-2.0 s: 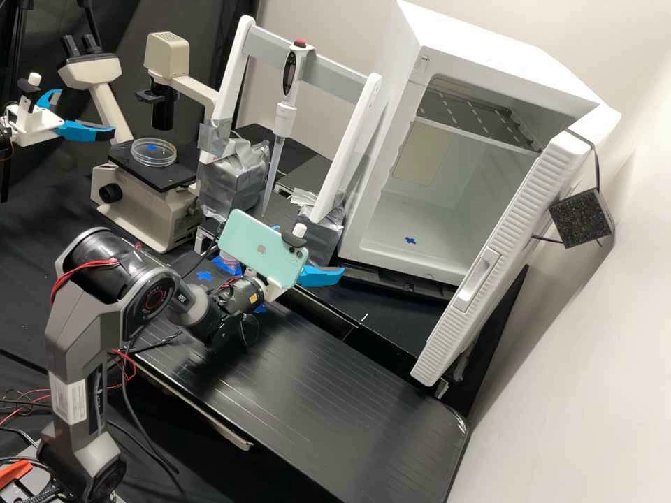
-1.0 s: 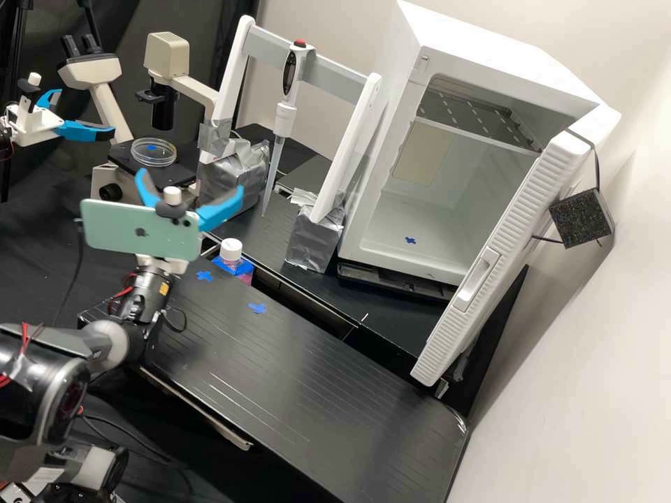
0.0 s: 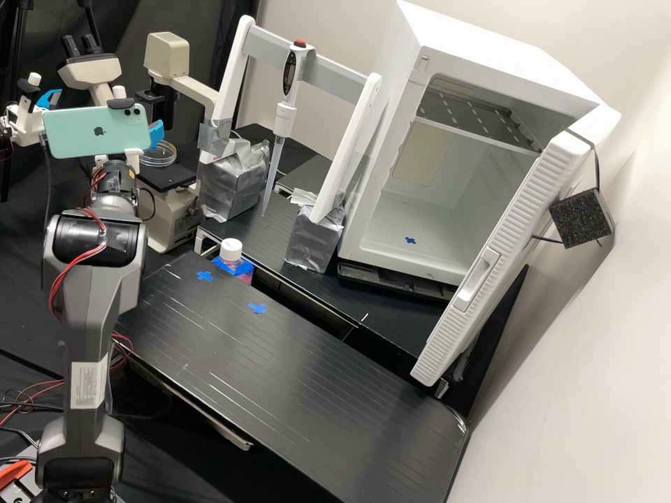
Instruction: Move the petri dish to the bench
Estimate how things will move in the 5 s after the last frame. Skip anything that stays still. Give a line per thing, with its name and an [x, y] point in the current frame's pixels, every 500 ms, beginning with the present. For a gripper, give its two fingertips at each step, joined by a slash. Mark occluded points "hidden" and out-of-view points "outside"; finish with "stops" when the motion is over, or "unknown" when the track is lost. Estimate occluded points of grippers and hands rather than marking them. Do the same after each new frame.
robot's right gripper: [165, 124]/[82, 124] [189, 147]/[114, 134] [189, 154]/[116, 144] [185, 153]/[113, 143] [182, 155]/[109, 142] [201, 156]/[129, 143] [189, 153]/[116, 142] [191, 154]/[119, 143] [177, 151]/[137, 145] [179, 155]/[140, 146] [183, 154]/[144, 145]

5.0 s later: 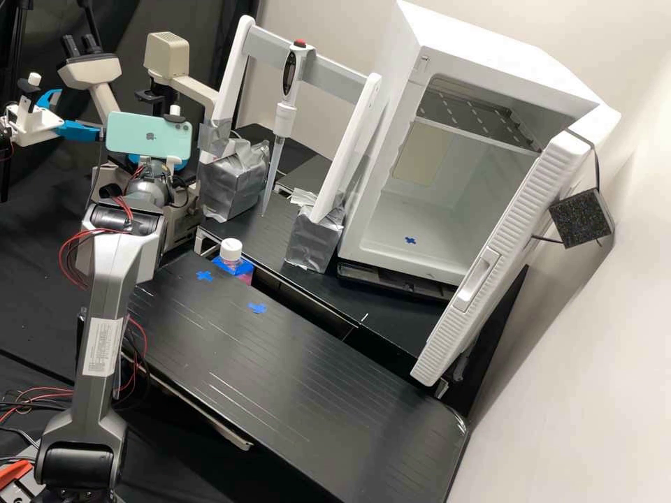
clear petri dish: hidden hidden hidden hidden hidden hidden [147, 196] [205, 244] [240, 278] [255, 290] [261, 298]
robot's right gripper: [183, 154]/[144, 145] [198, 155]/[159, 147] [196, 161]/[158, 155] [175, 155]/[134, 148] [171, 155]/[128, 148] [154, 154]/[106, 147] [173, 201]/[123, 195] [234, 253]/[189, 237] [271, 289]/[230, 267] [289, 305]/[250, 281] [283, 310]/[244, 288]

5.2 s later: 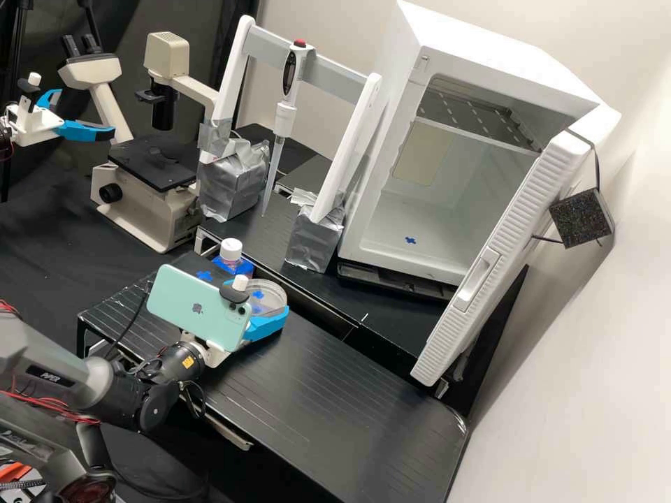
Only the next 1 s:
robot's right gripper: [298, 323]/[227, 283] [298, 323]/[227, 284] [285, 275]/[207, 237]

